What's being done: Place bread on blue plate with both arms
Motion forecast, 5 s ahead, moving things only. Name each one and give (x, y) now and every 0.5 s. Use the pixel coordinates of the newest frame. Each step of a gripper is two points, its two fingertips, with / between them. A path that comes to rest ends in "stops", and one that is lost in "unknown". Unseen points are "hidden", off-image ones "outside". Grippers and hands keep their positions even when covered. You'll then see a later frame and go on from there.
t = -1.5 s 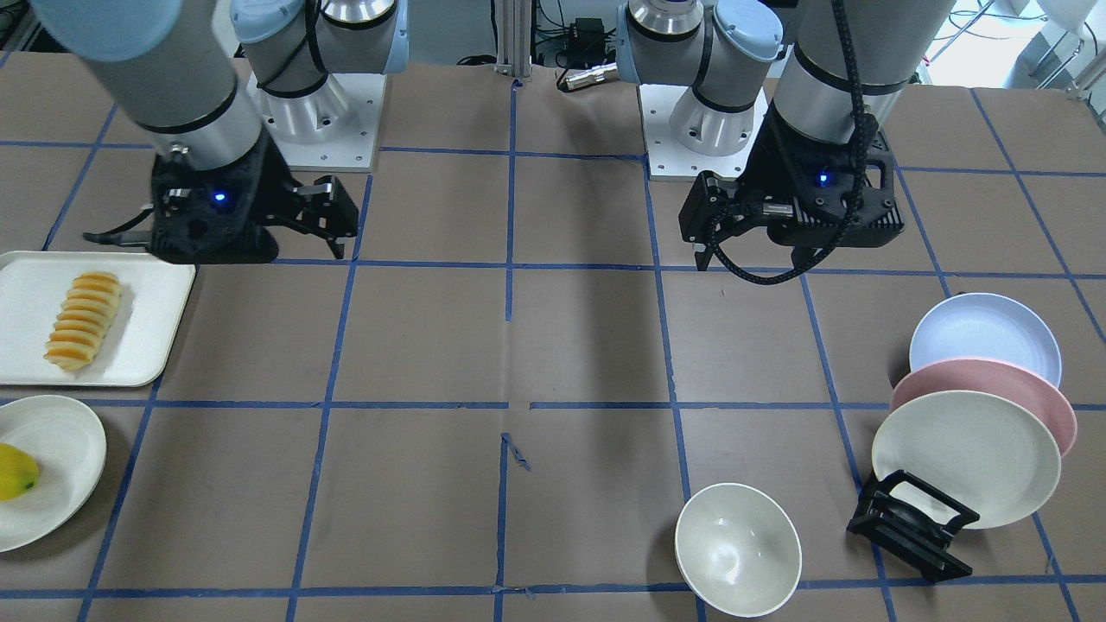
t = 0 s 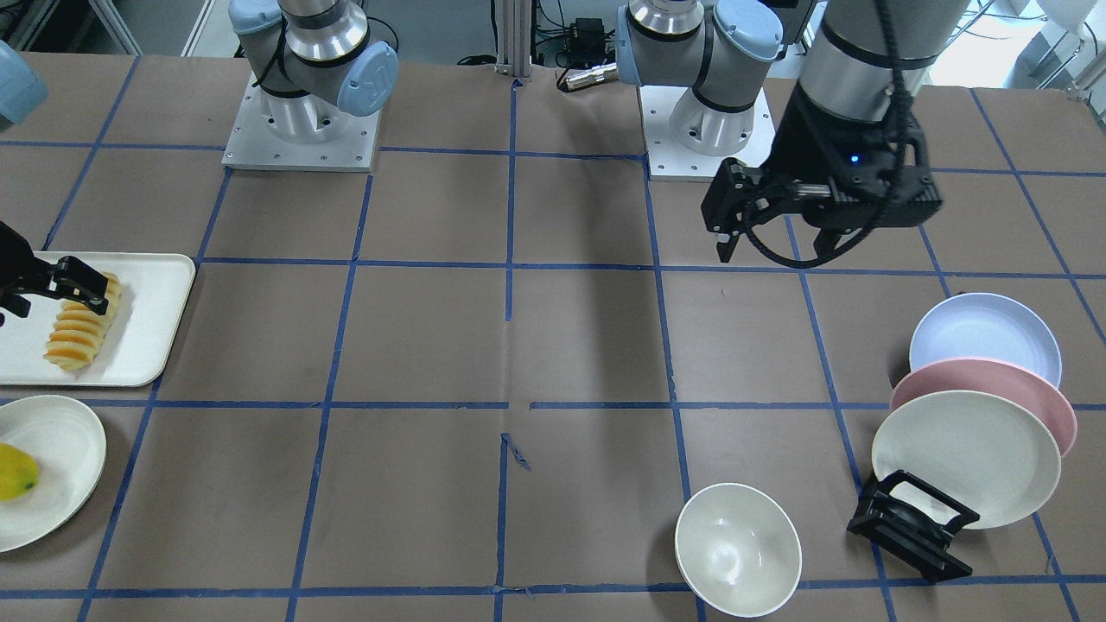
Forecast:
ridged golden bread: (83, 321) (83, 321) (83, 321) (80, 321) (73, 322) (61, 323) (53, 320) (48, 315) (42, 310) (37, 313) (42, 320)
blue plate: (985, 349) (985, 349) (985, 349) (985, 349) (985, 349) (985, 349) (1003, 324) (1029, 289) (1054, 253) (955, 283) (829, 329)
robot's left gripper: (887, 245)/(801, 255) (1041, 205)/(981, 237) (1098, 237)/(1070, 281) (1069, 281)/(1041, 325) (1043, 298)/(1018, 338) (1032, 307)/(1018, 328) (1032, 315)/(1032, 315) (1078, 284)/(1078, 284) outside (1059, 213)/(1059, 213) (893, 298)/(893, 298)
robot's right gripper: (107, 316)/(38, 317) (101, 309)/(37, 309) (107, 310)/(45, 310) (99, 314)/(69, 313) (79, 315)/(71, 315) (67, 316)/(60, 316) (61, 315)/(55, 315) (54, 311)/(47, 311) (52, 301)/(44, 302) (40, 297)/(32, 298) (51, 314)/(43, 315)

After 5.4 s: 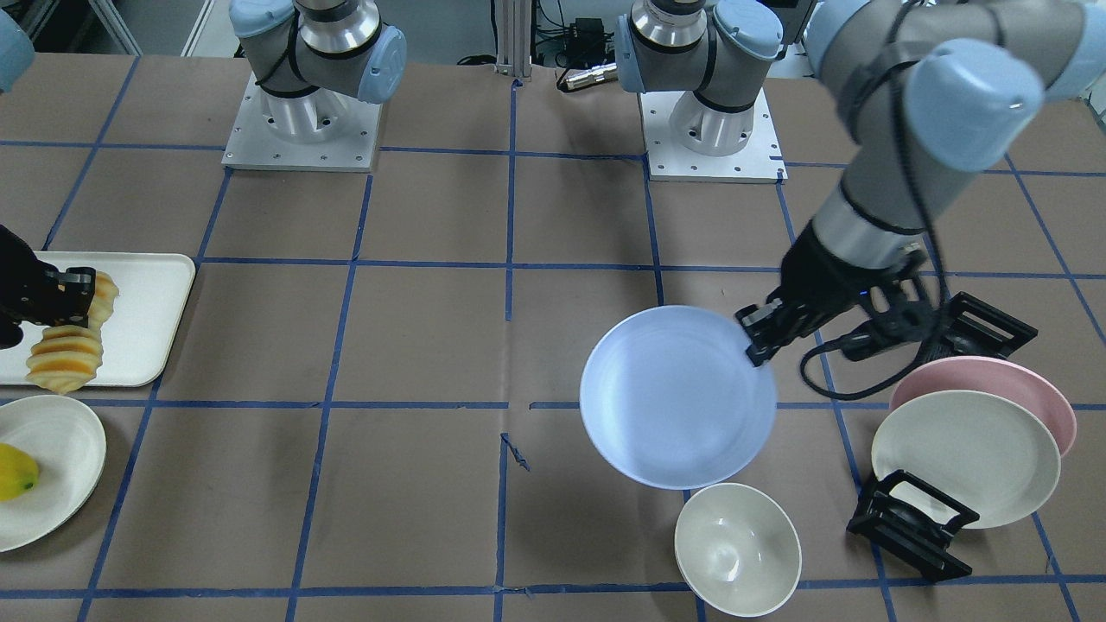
ridged golden bread: (74, 332) (151, 334) (228, 336) (317, 357) (410, 382) (503, 407) stops
blue plate: (677, 397) (601, 407) (525, 418) (508, 420) stops
robot's left gripper: (715, 376)/(715, 376) (597, 403)/(597, 403) (578, 388)/(566, 391) (635, 363)/(576, 378) (687, 289)/(612, 301) (715, 221)/(632, 224) (762, 212)/(677, 210) (770, 221)/(685, 219) stops
robot's right gripper: (90, 325)/(81, 326) (135, 322)/(126, 323) (226, 320)/(217, 322) (351, 340)/(344, 342) (475, 382)/(468, 383) (511, 396)/(499, 396) (512, 375)/(448, 378) (381, 299)/(298, 308) (303, 267)/(212, 275) (286, 266)/(193, 272) (290, 265)/(199, 268)

